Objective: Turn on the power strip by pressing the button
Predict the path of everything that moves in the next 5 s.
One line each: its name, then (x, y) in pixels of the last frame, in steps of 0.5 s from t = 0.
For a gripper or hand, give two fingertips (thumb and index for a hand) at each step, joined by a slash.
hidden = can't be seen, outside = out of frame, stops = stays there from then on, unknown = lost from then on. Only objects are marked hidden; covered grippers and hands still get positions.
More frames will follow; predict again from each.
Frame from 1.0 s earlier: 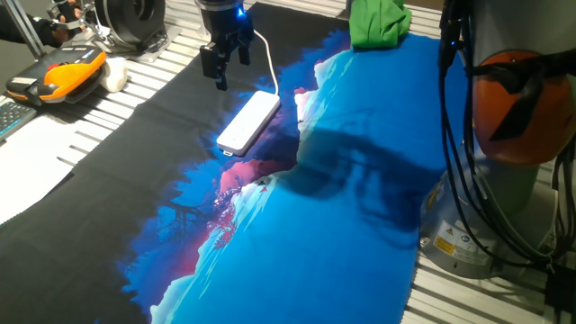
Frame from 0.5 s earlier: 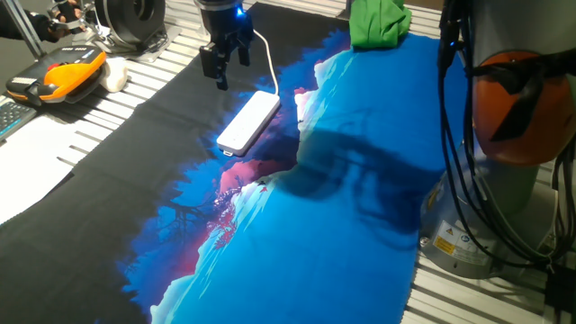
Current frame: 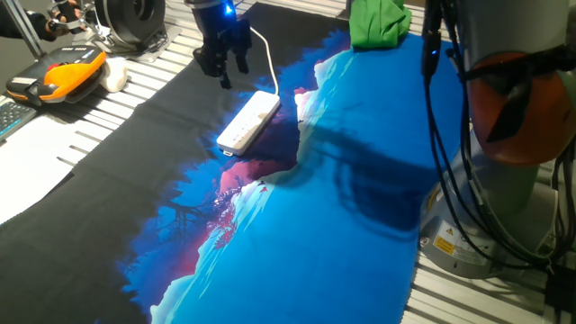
black two-finger gripper: (227, 88)/(244, 72) (231, 85)/(241, 77) (235, 83)/(237, 80) (234, 82)/(237, 80) (234, 82)/(237, 81) (232, 83)/(236, 82) (224, 88)/(233, 86) (205, 102)/(225, 99) (195, 112)/(220, 111) (191, 118)/(219, 118) (191, 123)/(224, 123)
human hand: (63, 26)/(75, 9) (63, 26)/(75, 9) (63, 26)/(75, 10) (61, 22)/(74, 9) outside outside outside outside (38, 5)/(45, 2) (39, 10)/(47, 6) (41, 13)/(49, 10)

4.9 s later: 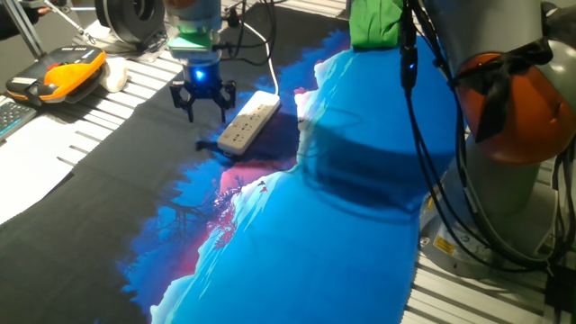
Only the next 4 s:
black two-finger gripper: (191, 122)/(224, 121) (193, 127)/(224, 127) (193, 132)/(225, 131) (195, 135)/(226, 134) (196, 137)/(227, 137) (196, 135)/(226, 135) (194, 129)/(226, 129) (208, 116)/(224, 115) (216, 109)/(223, 107)

